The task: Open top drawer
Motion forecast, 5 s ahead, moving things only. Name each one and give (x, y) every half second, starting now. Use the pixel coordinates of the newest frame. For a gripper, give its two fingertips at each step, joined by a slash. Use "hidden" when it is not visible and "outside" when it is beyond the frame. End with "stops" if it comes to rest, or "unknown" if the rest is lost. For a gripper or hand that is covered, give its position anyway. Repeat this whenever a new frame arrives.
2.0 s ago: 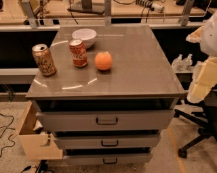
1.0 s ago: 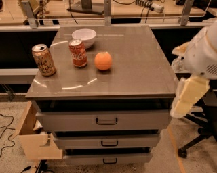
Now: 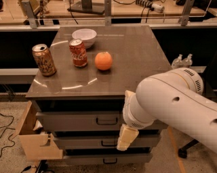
robot gripper: (127, 92)/(121, 149) (133, 97)/(128, 156) (140, 102)/(134, 163) (143, 106)/(138, 170) (130, 111)/(127, 172) (114, 115)/(114, 171) (103, 115)/(104, 167) (100, 115)/(101, 166) (99, 115)/(101, 167) (103, 116)/(104, 168) (105, 116)/(106, 168)

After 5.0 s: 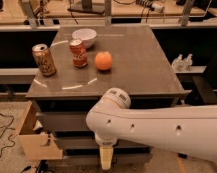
grey top drawer: (106, 119) (106, 119) (106, 121) (106, 123) (106, 123) (106, 125) (106, 129) stops
robot gripper: (105, 116)/(106, 168) (104, 115)/(105, 165) (104, 122)/(105, 156) (105, 133)/(105, 146) (105, 135)/(105, 140) (106, 139)/(106, 144) (109, 150)/(109, 155) (110, 151)/(110, 156) (112, 152)/(112, 157) (115, 151)/(115, 155) (116, 151)/(115, 155)

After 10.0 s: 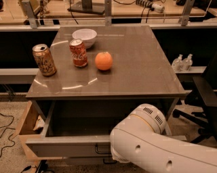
grey top drawer: (106, 129) (106, 129) (106, 129) (106, 129) (106, 129) (106, 129) (106, 129) (106, 130) (106, 131) (106, 133) (106, 135)
robot gripper: (116, 151)/(115, 155) (116, 151)/(116, 156) (118, 153)/(118, 158) (121, 154)/(121, 159) (124, 147)/(123, 152) (126, 138)/(125, 143) (127, 128)/(126, 132) (128, 128)/(127, 132) (129, 131)/(128, 136) (130, 135)/(130, 139) (133, 138)/(133, 143)

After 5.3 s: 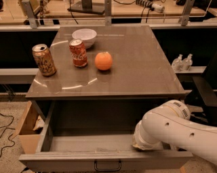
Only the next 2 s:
grey top drawer: (106, 137) (106, 137) (106, 137) (106, 138) (106, 143)
robot gripper: (135, 141)/(135, 145) (136, 138)/(135, 142) (136, 137)/(136, 141) (137, 131)/(136, 146) (137, 115)/(139, 162)

